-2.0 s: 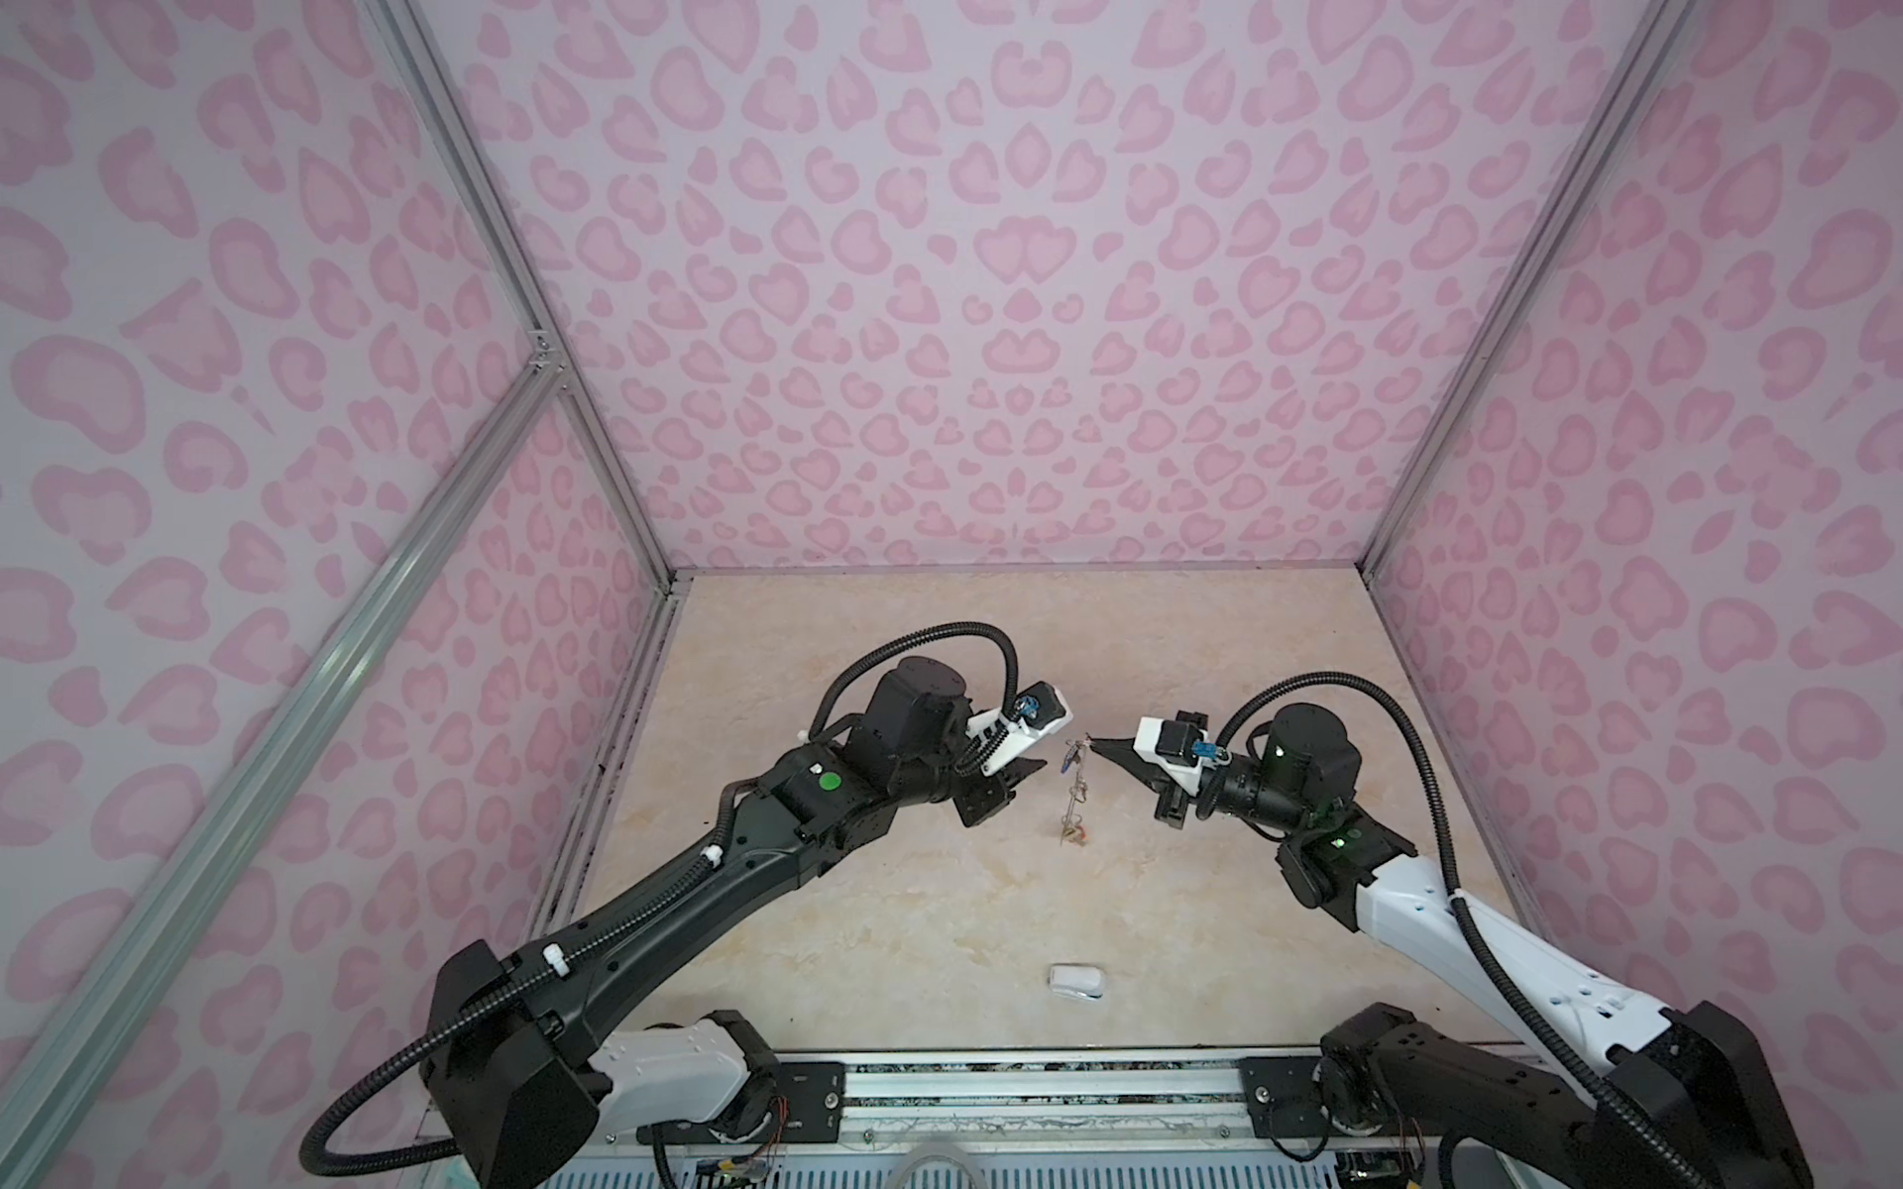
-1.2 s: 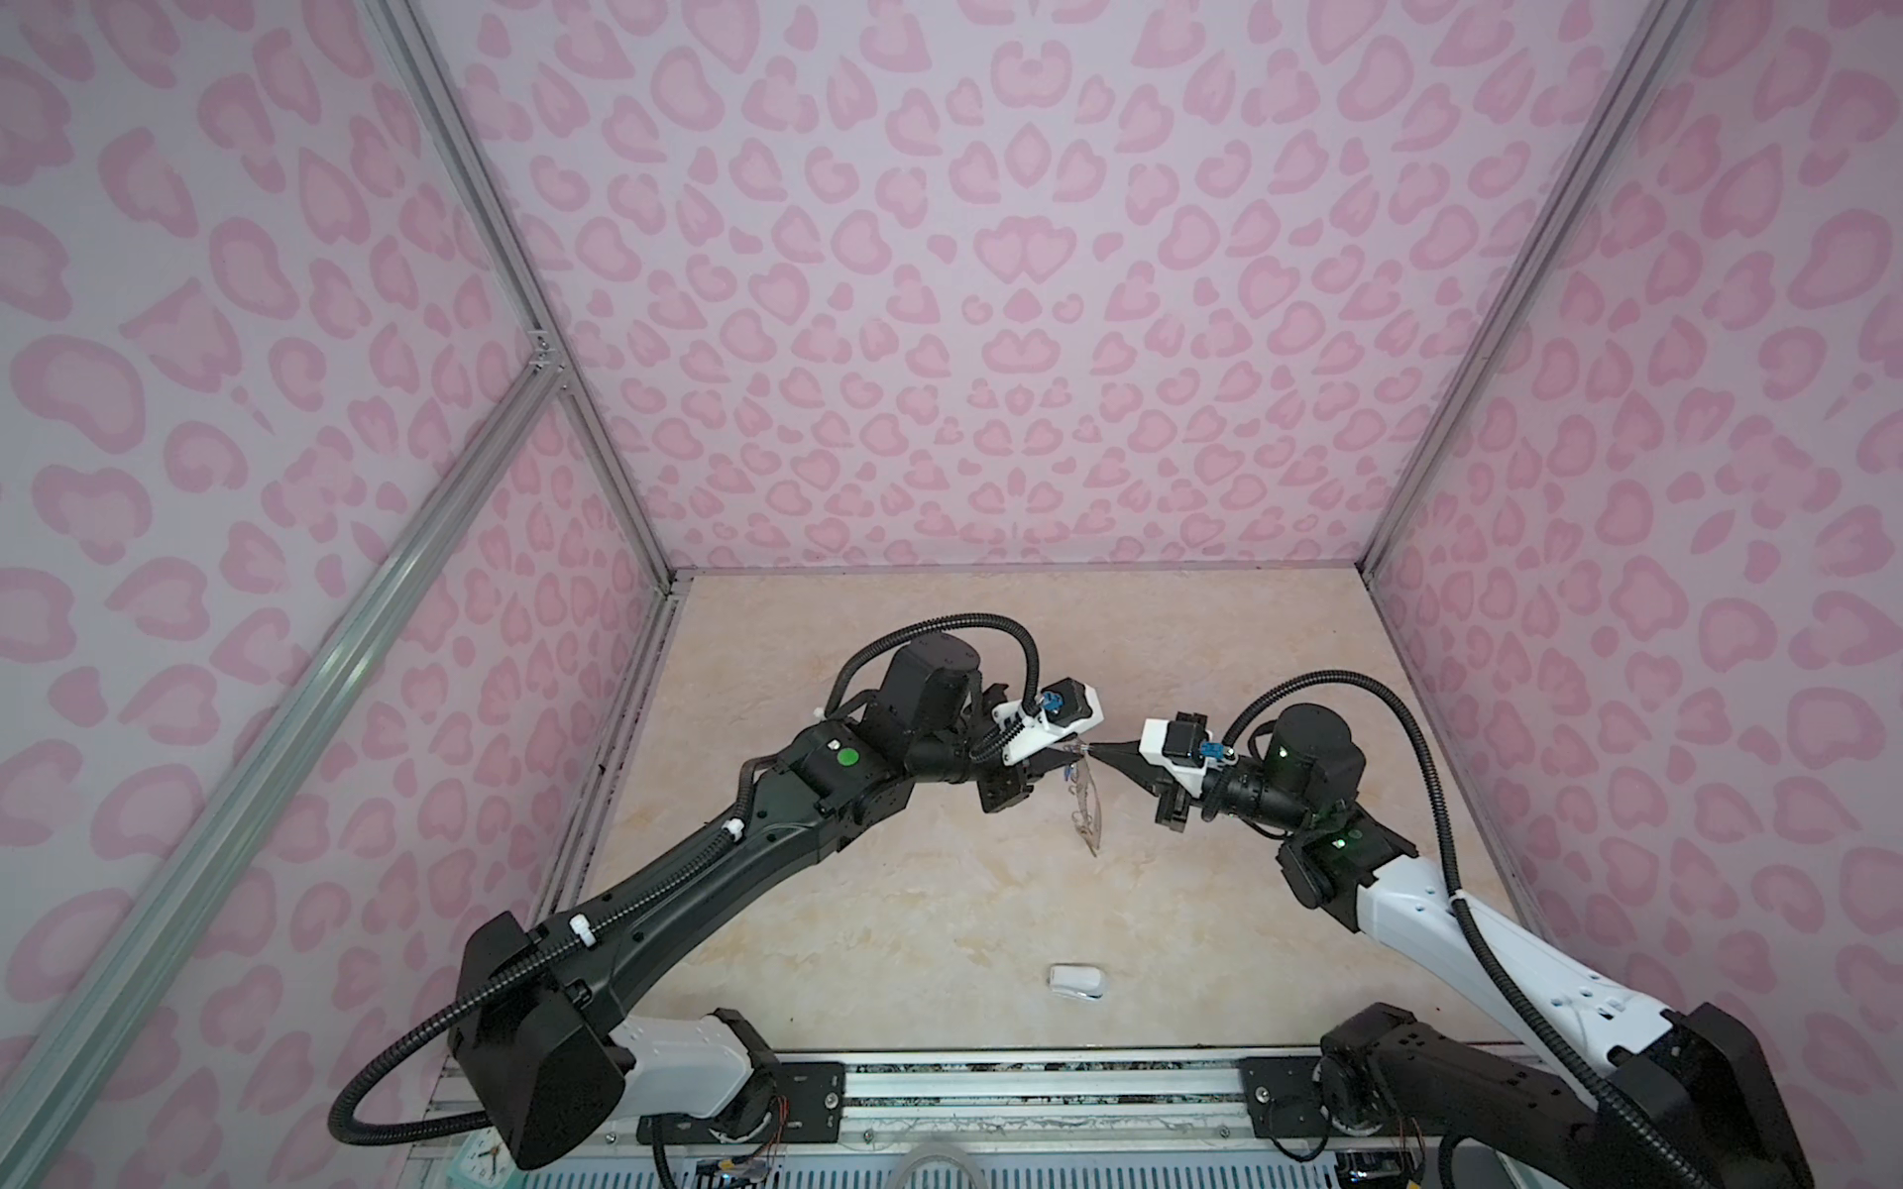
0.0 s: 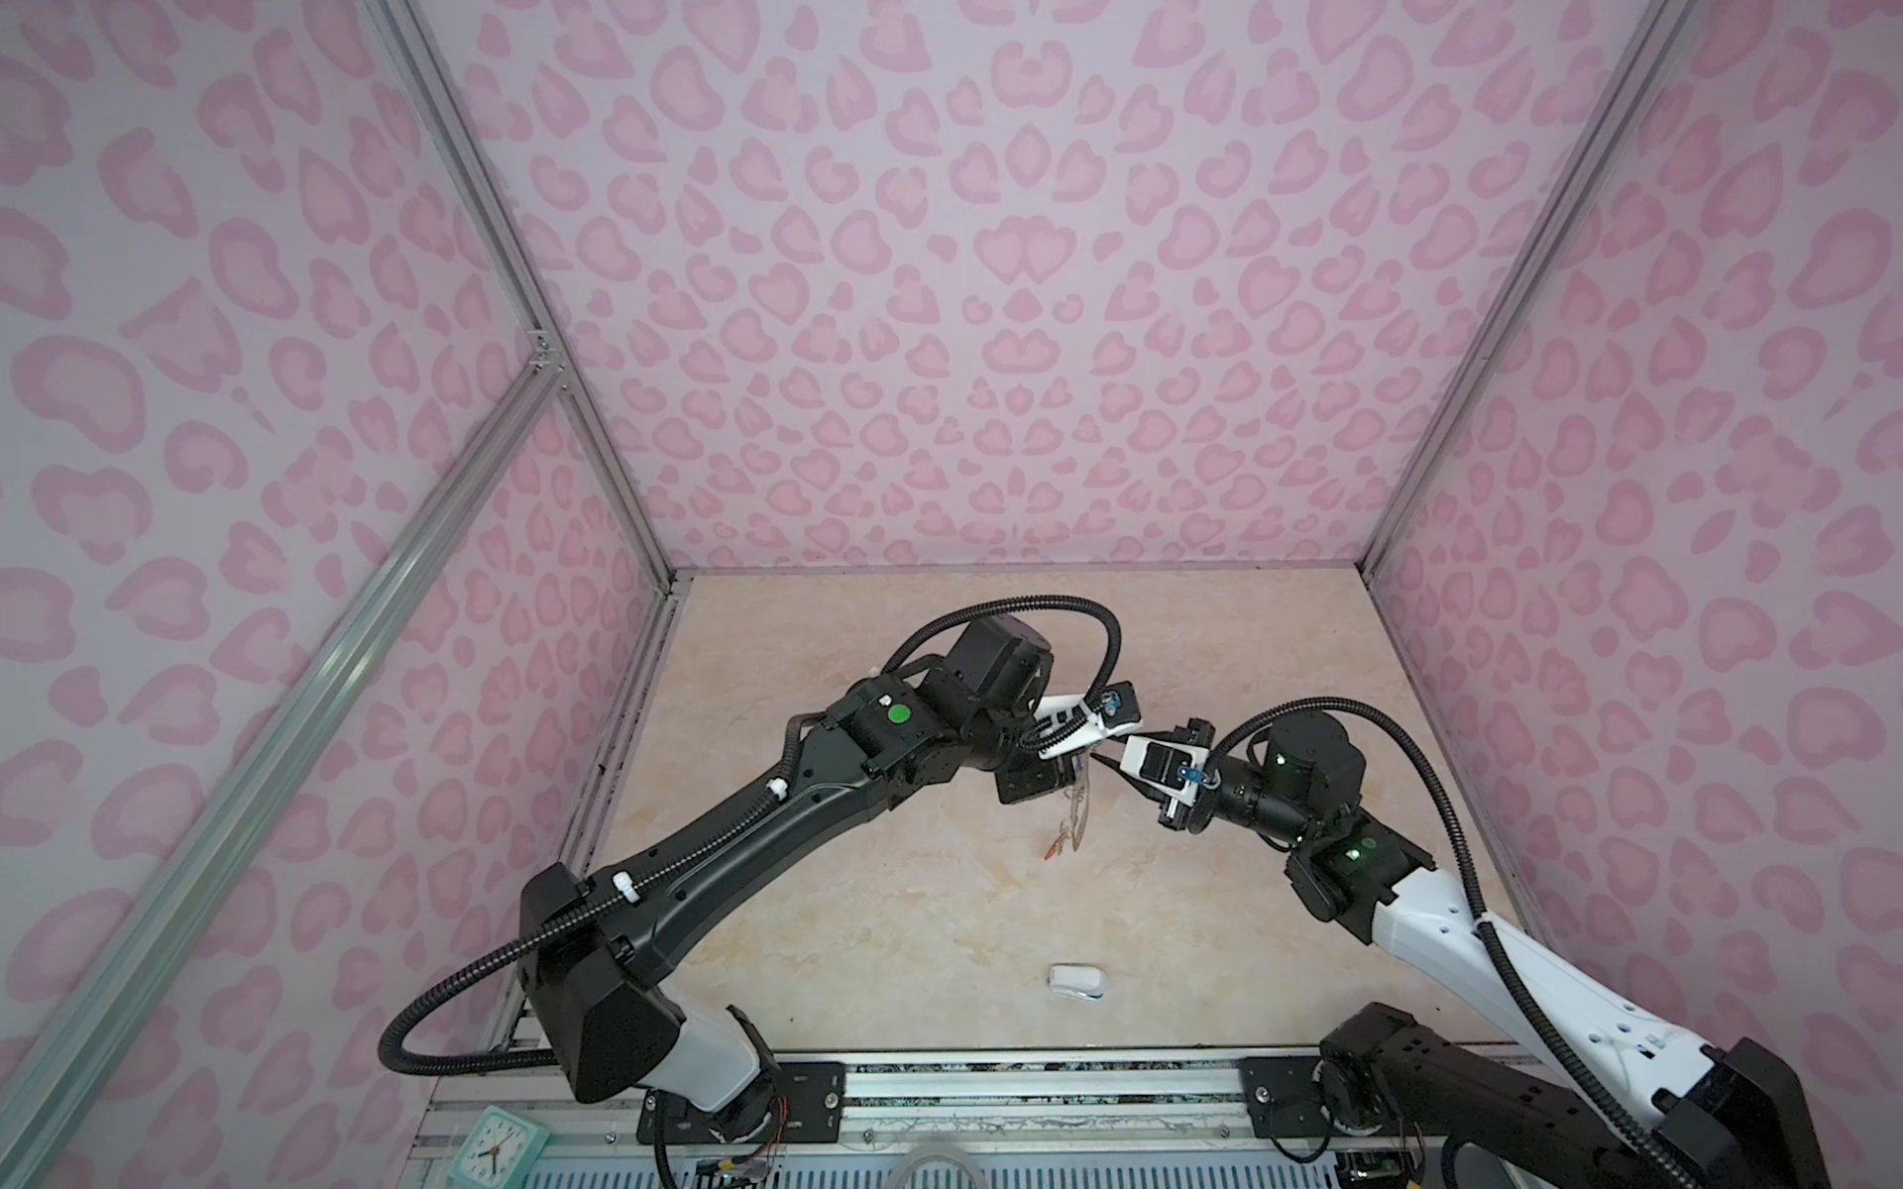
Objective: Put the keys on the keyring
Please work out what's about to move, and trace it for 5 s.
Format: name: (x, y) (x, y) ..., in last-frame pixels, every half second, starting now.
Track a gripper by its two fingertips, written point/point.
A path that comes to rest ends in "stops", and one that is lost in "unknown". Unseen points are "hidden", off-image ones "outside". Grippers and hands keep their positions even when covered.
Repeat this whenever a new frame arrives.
flat metal keyring holder: (1079, 800) (1084, 792) (1083, 776) (1090, 783) (1089, 775) (1095, 766) (1097, 757) (1096, 757) (1092, 764) (1084, 781) (1082, 789)
key with red tag: (1056, 844) (1058, 814) (1094, 804) (1083, 831) (1072, 804) (1087, 789) (1089, 800) (1079, 793) (1065, 791) (1050, 811) (1066, 826)
robot's left gripper: (1080, 747)/(1080, 748) (1084, 751)/(1085, 753) (1055, 732)/(1068, 768) (1066, 727)/(1083, 761) (1083, 731)/(1097, 758) (1078, 735)/(1079, 736) (1084, 732)/(1085, 734) (1095, 733)/(1096, 735) (1048, 724)/(1062, 746) (1063, 732)/(1069, 748) (1072, 741)/(1076, 754)
robot's right gripper: (1093, 752)/(1098, 734) (1092, 741)/(1093, 740) (1098, 736)/(1099, 736) (1098, 731)/(1098, 731) (1099, 725)/(1099, 725) (1103, 719)/(1103, 718) (1110, 705)/(1110, 704) (1108, 698)/(1108, 698) (1099, 709)/(1100, 709) (1087, 727)/(1087, 726) (1079, 744)/(1079, 743)

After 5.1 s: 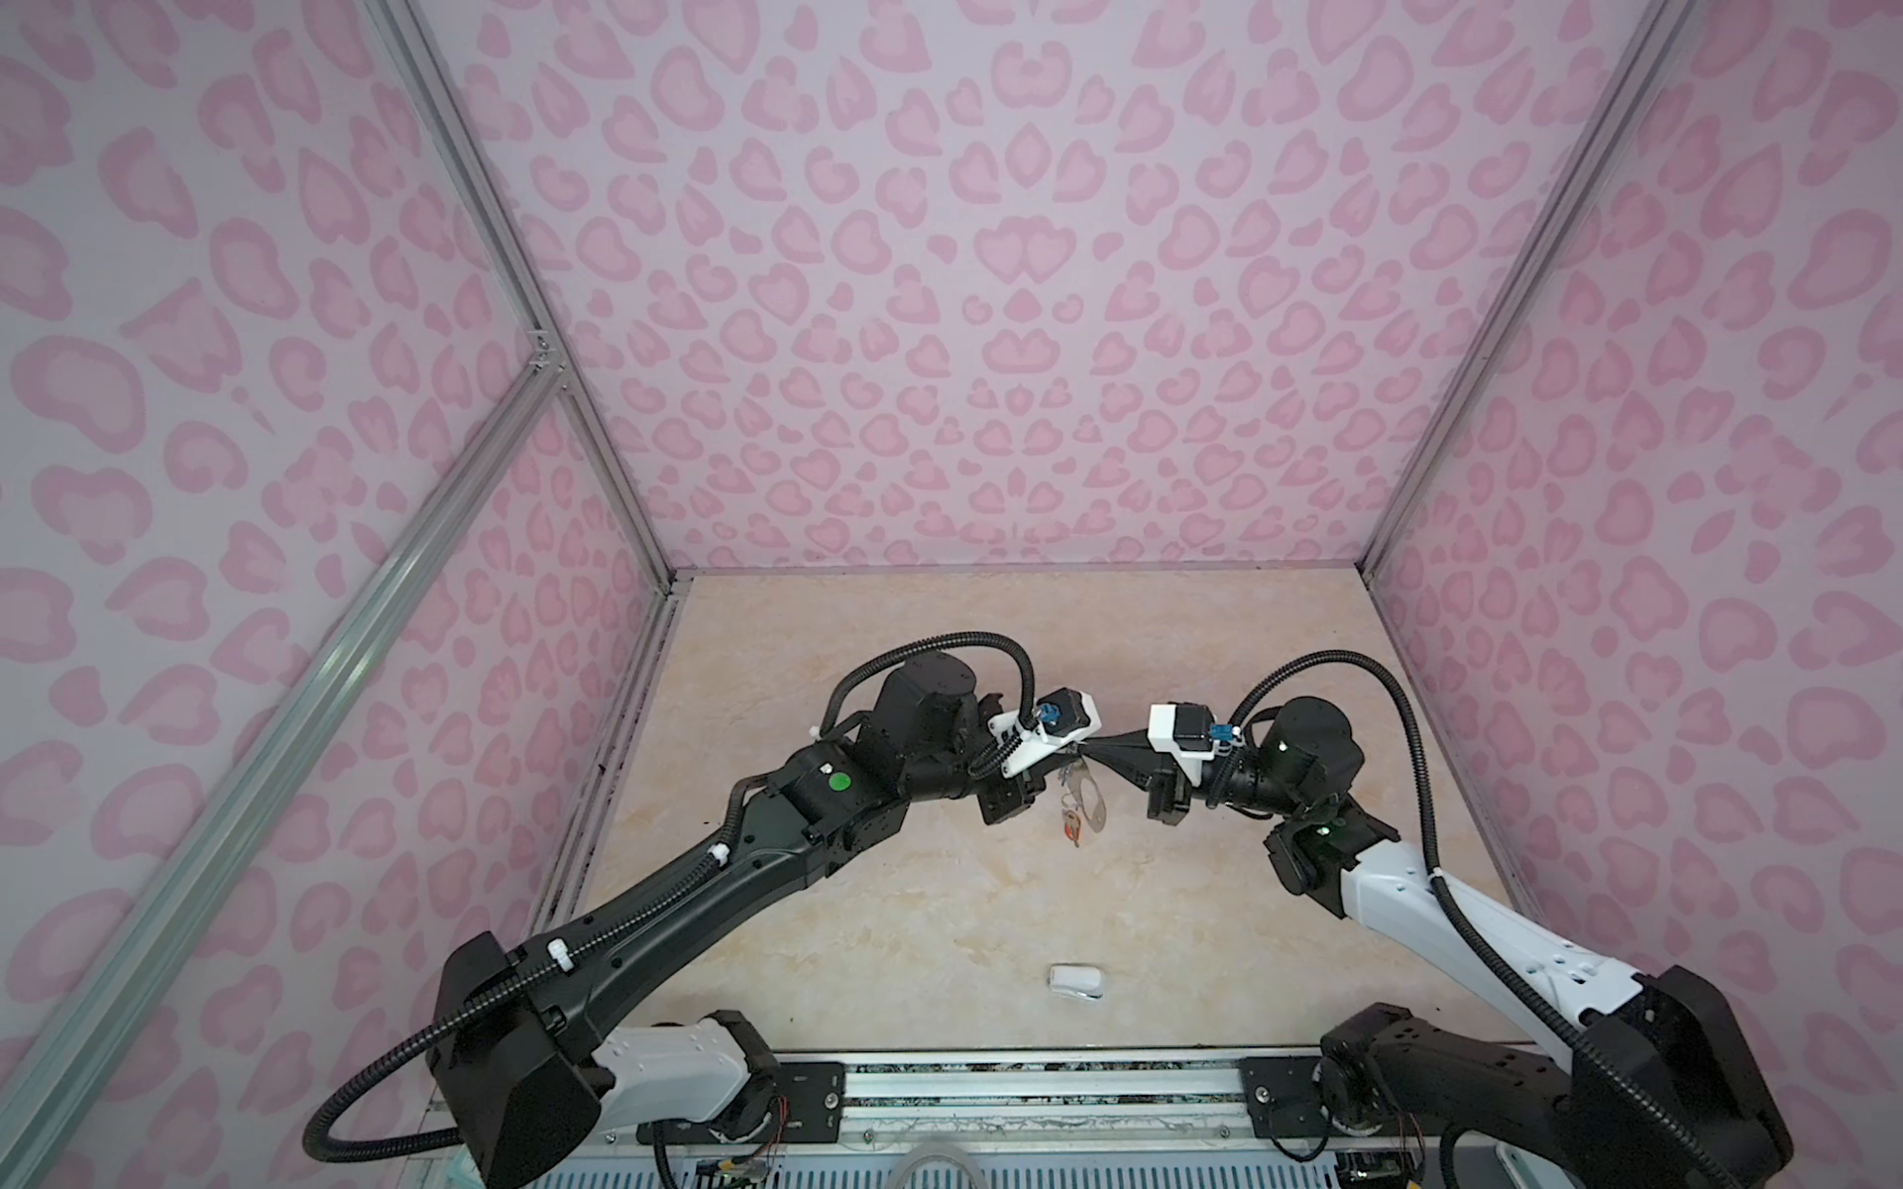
flat metal keyring holder: (1082, 791) (1088, 788) (1084, 788) (1079, 788) (1090, 781) (1094, 776) (1086, 775) (1090, 768) (1112, 755) (1098, 767) (1086, 787)
key with red tag: (1070, 829) (1049, 823) (1069, 820) (1088, 817) (1081, 805) (1077, 805) (1077, 830) (1084, 831) (1115, 782) (1096, 799) (1089, 836)
robot's right gripper: (1079, 745)/(1079, 745) (1086, 744)/(1092, 721) (1085, 738)/(1090, 725) (1084, 735)/(1086, 731) (1095, 731)/(1095, 731) (1095, 722)/(1095, 721) (1096, 718)/(1096, 717) (1098, 709)/(1098, 709) (1098, 707)/(1098, 707) (1103, 727)/(1103, 727) (1099, 746)/(1099, 746)

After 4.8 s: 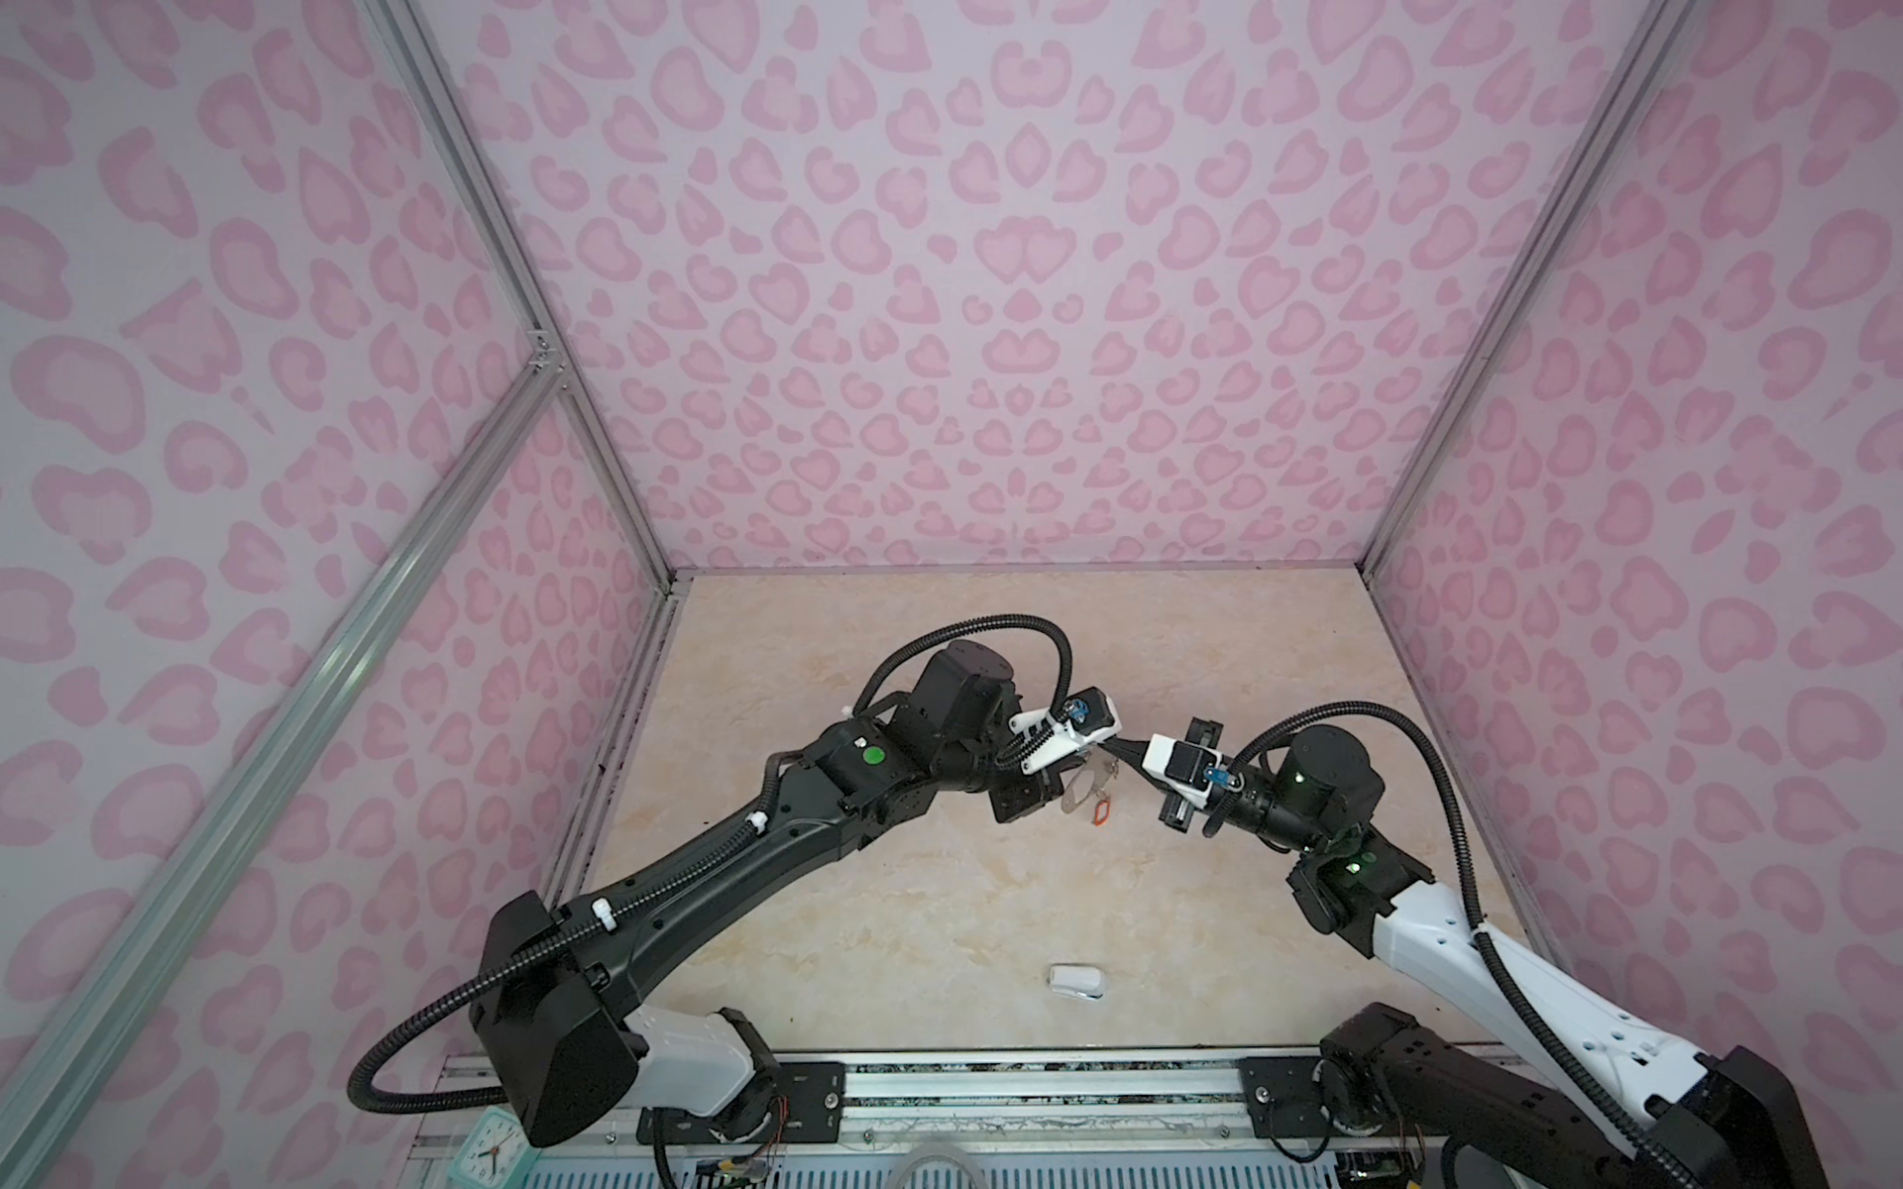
flat metal keyring holder: (1088, 776) (1082, 802) (1076, 798) (1074, 777) (1088, 792) (1091, 806) (1088, 804) (1084, 799) (1056, 805) (1097, 773) (1129, 715)
key with red tag: (1100, 811) (1071, 865) (1042, 829) (1066, 817) (1082, 824) (1054, 838) (1061, 835) (1078, 827) (1044, 835) (1109, 835) (1157, 756)
robot's left gripper: (1078, 756)/(1079, 758) (1075, 767)/(1075, 770) (1061, 757)/(1062, 759) (1060, 754)/(1061, 757) (1064, 764)/(1064, 766) (1063, 766)/(1063, 768) (1062, 761)/(1062, 764) (1062, 766)/(1062, 769) (1074, 755)/(1074, 757) (1108, 722)/(1108, 724) (1096, 708)/(1097, 710)
robot's right gripper: (1101, 740)/(1101, 739) (1096, 751)/(1096, 750) (1094, 754)/(1094, 753) (1094, 756)/(1094, 755) (1101, 749)/(1101, 749) (1105, 752)/(1105, 751) (1102, 759)/(1102, 758) (1098, 758)/(1098, 757) (1112, 762)/(1120, 740) (1169, 710)/(1187, 693) (1230, 696)/(1251, 685)

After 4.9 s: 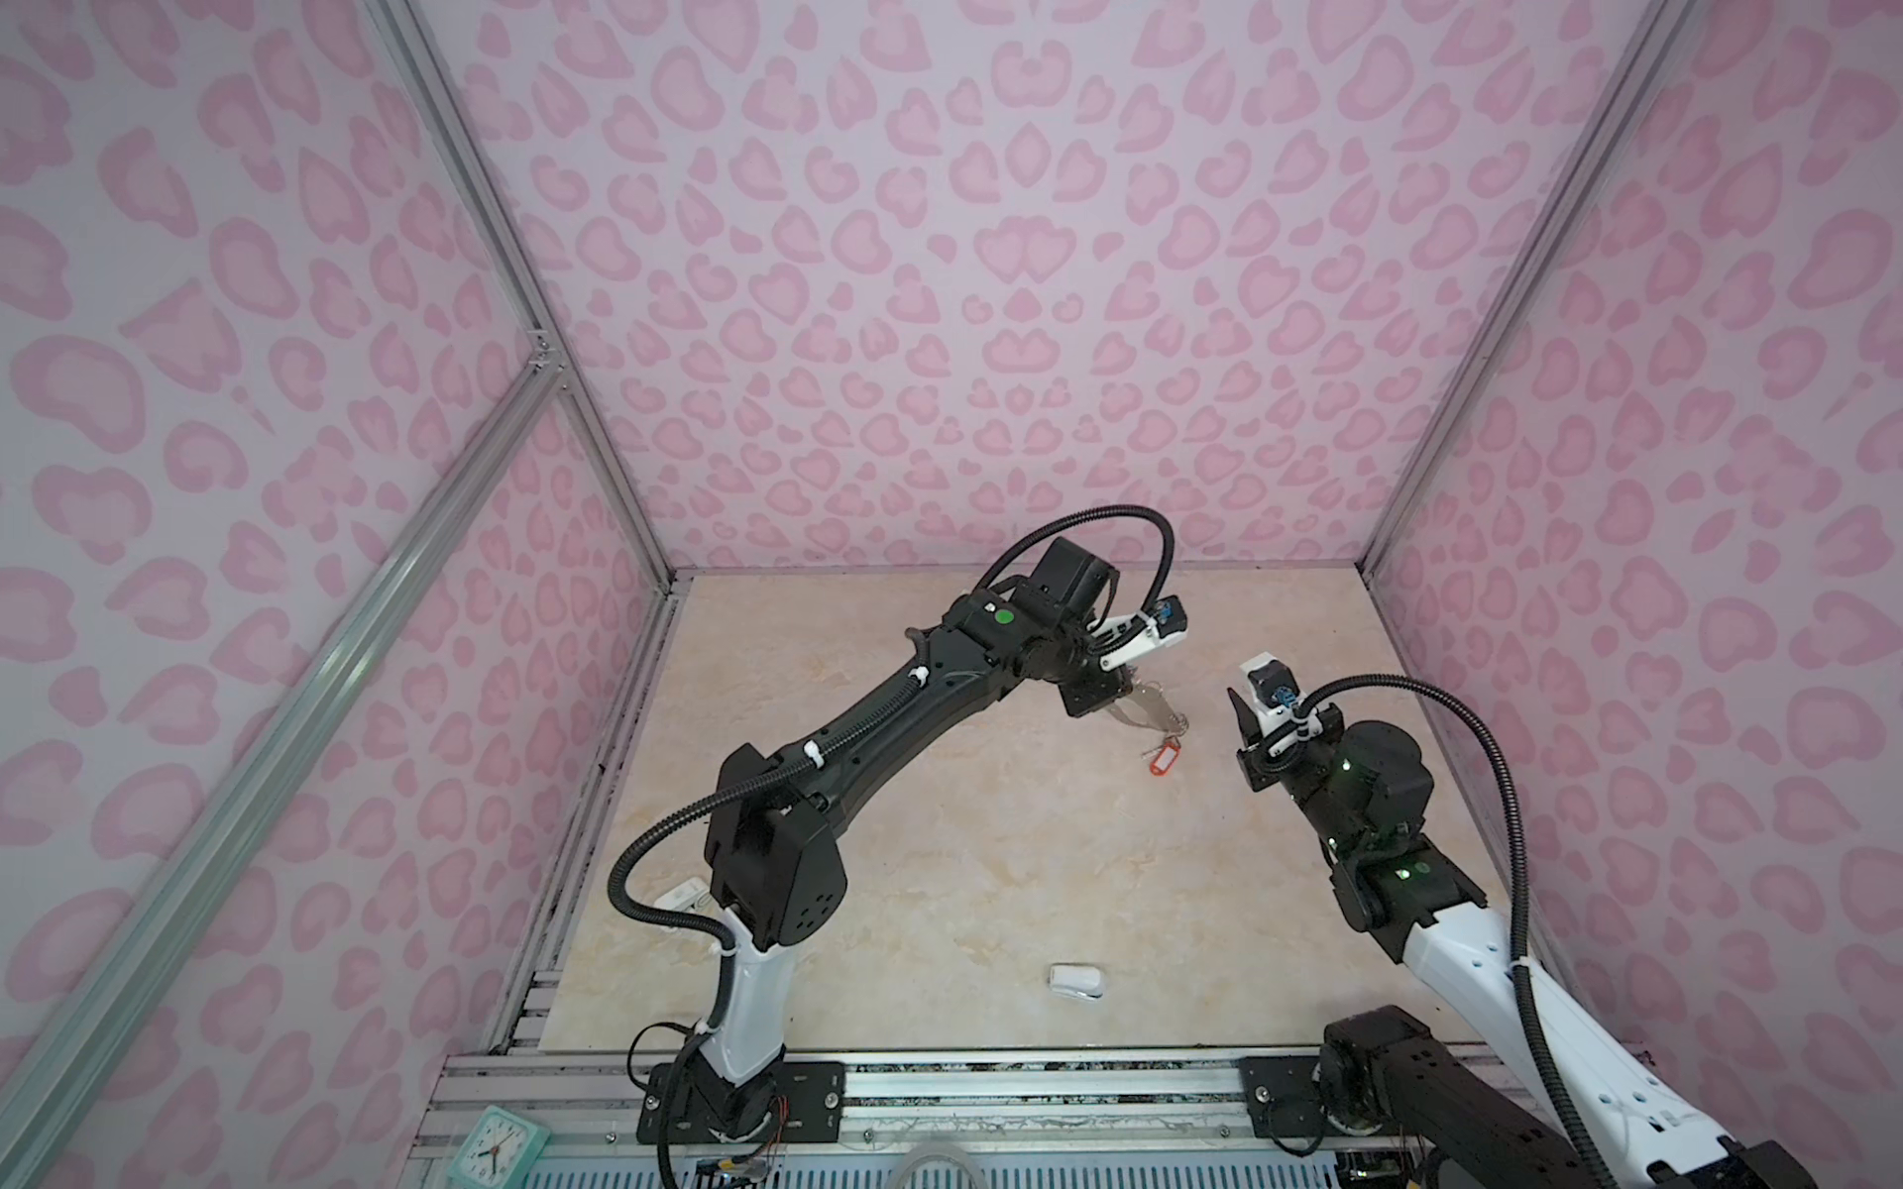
flat metal keyring holder: (1142, 707) (1079, 746) (1060, 756) (1051, 758) (1047, 758) (1039, 760) (1021, 768) stops
key with red tag: (1163, 761) (1133, 737) (1125, 740) (1122, 743) (1121, 743) (1114, 748) (1098, 754) stops
robot's left gripper: (1124, 676)/(1125, 678) (1019, 767)/(1020, 768) (986, 783)/(987, 785) (969, 789)/(969, 791) (954, 792)/(957, 804) (943, 796)/(944, 802) (918, 808)/(922, 821) (839, 736)/(879, 766) (717, 770)/(791, 765) (746, 719)/(814, 719) (744, 729)/(813, 727)
robot's right gripper: (1232, 691)/(1253, 680) (1216, 717)/(1236, 705) (1196, 722)/(1214, 710) (1182, 717)/(1199, 704) (1177, 714)/(1194, 700) (1177, 712)/(1195, 699) (1174, 716)/(1191, 702) (1197, 722)/(1226, 706) (1222, 748)/(1294, 737) stops

